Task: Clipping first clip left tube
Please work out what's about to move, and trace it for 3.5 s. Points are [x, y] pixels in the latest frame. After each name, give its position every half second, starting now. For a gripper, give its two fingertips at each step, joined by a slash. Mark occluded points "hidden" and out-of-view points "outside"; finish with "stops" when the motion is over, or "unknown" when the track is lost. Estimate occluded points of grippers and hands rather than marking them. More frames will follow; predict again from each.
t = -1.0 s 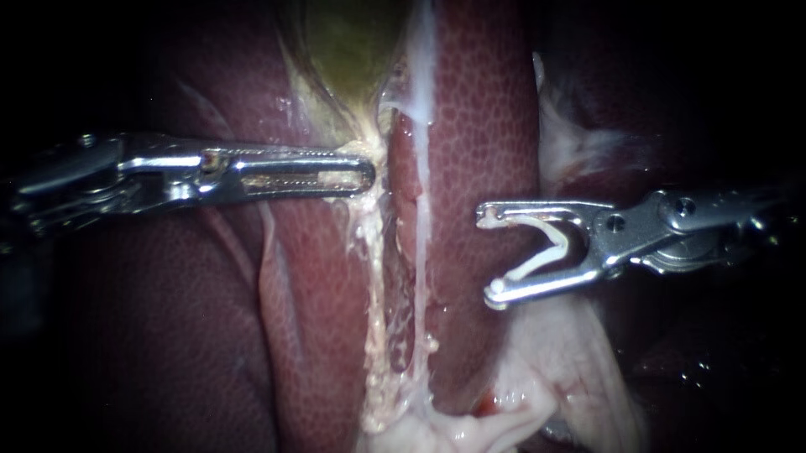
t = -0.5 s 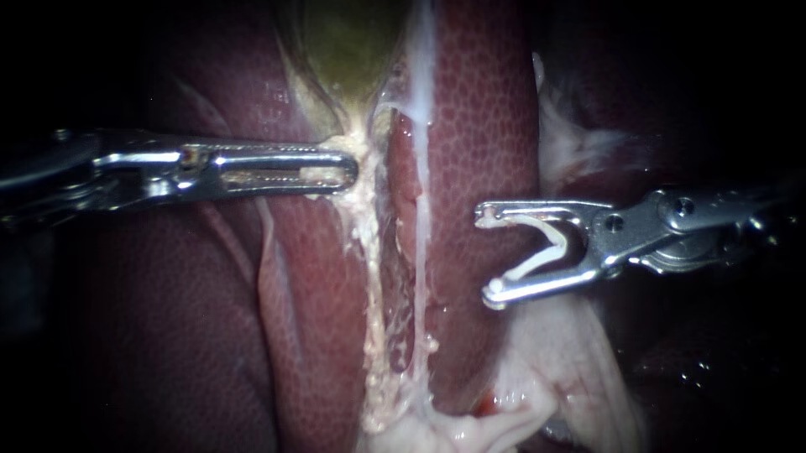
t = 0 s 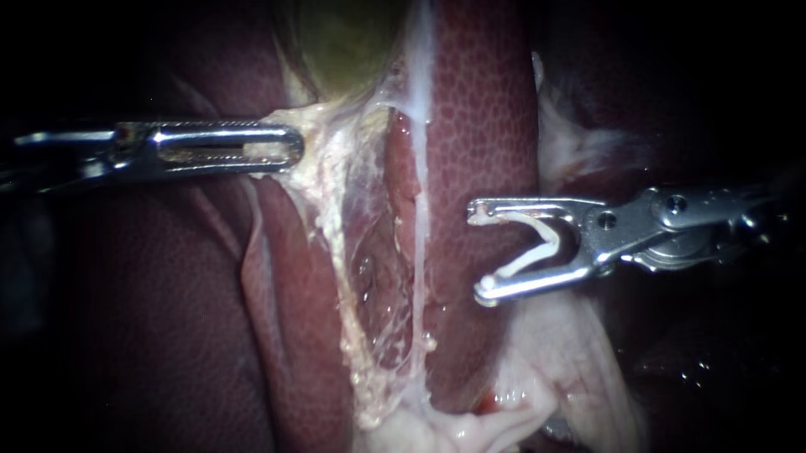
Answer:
white surgical clip: [523, 247] [506, 245] [438, 271] [380, 292] [364, 305] [354, 339] [342, 348] [336, 351]
cream-colored tissue tube: [343, 272] [339, 272] [338, 272] [336, 272] stops
right gripper: [469, 210]/[477, 296] [453, 209]/[461, 297] [392, 235]/[394, 316] [340, 258]/[337, 332] [325, 270]/[322, 346] [307, 306]/[314, 381] [297, 324]/[304, 385] [296, 351]/[300, 367]

